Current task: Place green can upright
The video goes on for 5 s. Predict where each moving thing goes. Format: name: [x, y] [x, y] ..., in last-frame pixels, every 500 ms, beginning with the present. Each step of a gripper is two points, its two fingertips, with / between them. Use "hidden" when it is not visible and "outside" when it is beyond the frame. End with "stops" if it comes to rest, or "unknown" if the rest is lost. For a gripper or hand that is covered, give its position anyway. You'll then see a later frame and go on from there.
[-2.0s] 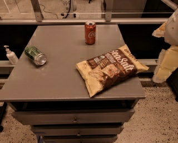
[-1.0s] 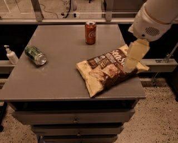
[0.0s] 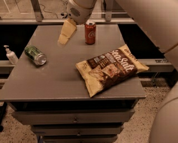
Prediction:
green can: [36, 55] [36, 55] [36, 55] [36, 55] [36, 55] [36, 55] [36, 55] [36, 55] [37, 55] [38, 53] [39, 51]
robot gripper: [60, 46]/[81, 23] [59, 46]/[81, 24] [49, 48]/[73, 27] [36, 49]/[64, 31] [25, 51]/[57, 35] [17, 54]/[50, 39] [14, 57]/[46, 39] [17, 61]/[47, 42] [24, 61]/[45, 45] [30, 58]/[42, 47] [30, 54]/[43, 44]

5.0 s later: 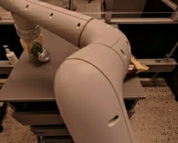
green can: [39, 51] [44, 48] [43, 42] [41, 34] [40, 32] [41, 32] [41, 31] [39, 34] [39, 36] [39, 37] [39, 39]
robot gripper: [30, 54]/[43, 44] [32, 49]/[46, 40] [32, 41]/[43, 34] [29, 31]/[38, 25] [28, 28]/[35, 22] [30, 30]/[36, 22] [31, 31]/[37, 20] [29, 34]/[36, 22] [29, 36]/[36, 25] [30, 37]/[36, 26] [30, 38]/[36, 28]

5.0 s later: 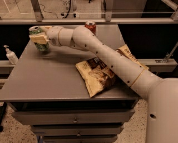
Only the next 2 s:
green can: [39, 39] [40, 40] [42, 41] [44, 42] [43, 42]
robot gripper: [30, 38]/[36, 28] [31, 39]/[38, 29] [33, 40]/[39, 30] [32, 43]/[50, 27] [35, 44]/[58, 23]

